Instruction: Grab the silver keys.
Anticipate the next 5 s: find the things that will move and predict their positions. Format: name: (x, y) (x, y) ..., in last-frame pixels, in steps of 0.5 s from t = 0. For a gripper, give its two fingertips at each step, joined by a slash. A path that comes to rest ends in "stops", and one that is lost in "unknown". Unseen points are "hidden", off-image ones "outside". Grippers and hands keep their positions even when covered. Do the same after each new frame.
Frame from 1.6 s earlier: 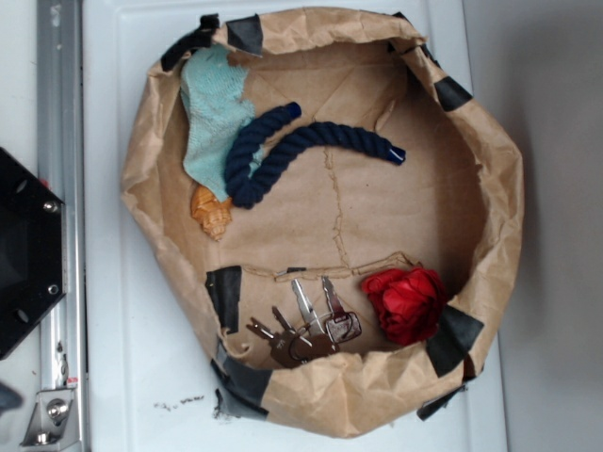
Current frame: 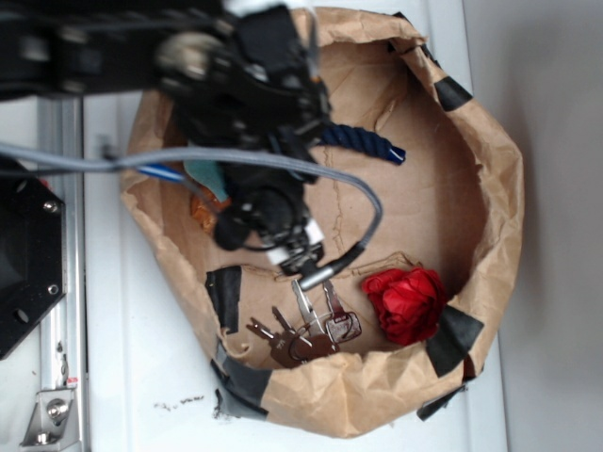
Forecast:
robot's right gripper: (249, 176)/(289, 261) (296, 259)/(328, 343) (286, 311)/(312, 392) (280, 332)/(294, 379) (300, 300)/(306, 326) (325, 210)/(333, 241) (308, 228)/(322, 280) (307, 222)/(332, 305) (291, 284)/(310, 364) (292, 312)/(310, 386) (278, 325)/(285, 364)

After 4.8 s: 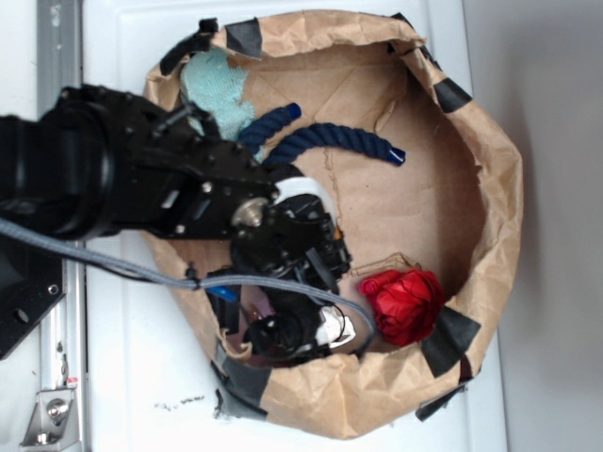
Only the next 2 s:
silver keys: (299, 331) (289, 327) (296, 307) (328, 263) (359, 219)
robot's right gripper: (283, 321)/(293, 373) (275, 329)/(280, 355) (274, 309)/(279, 334) (329, 178)/(341, 208) (319, 165)/(332, 197)

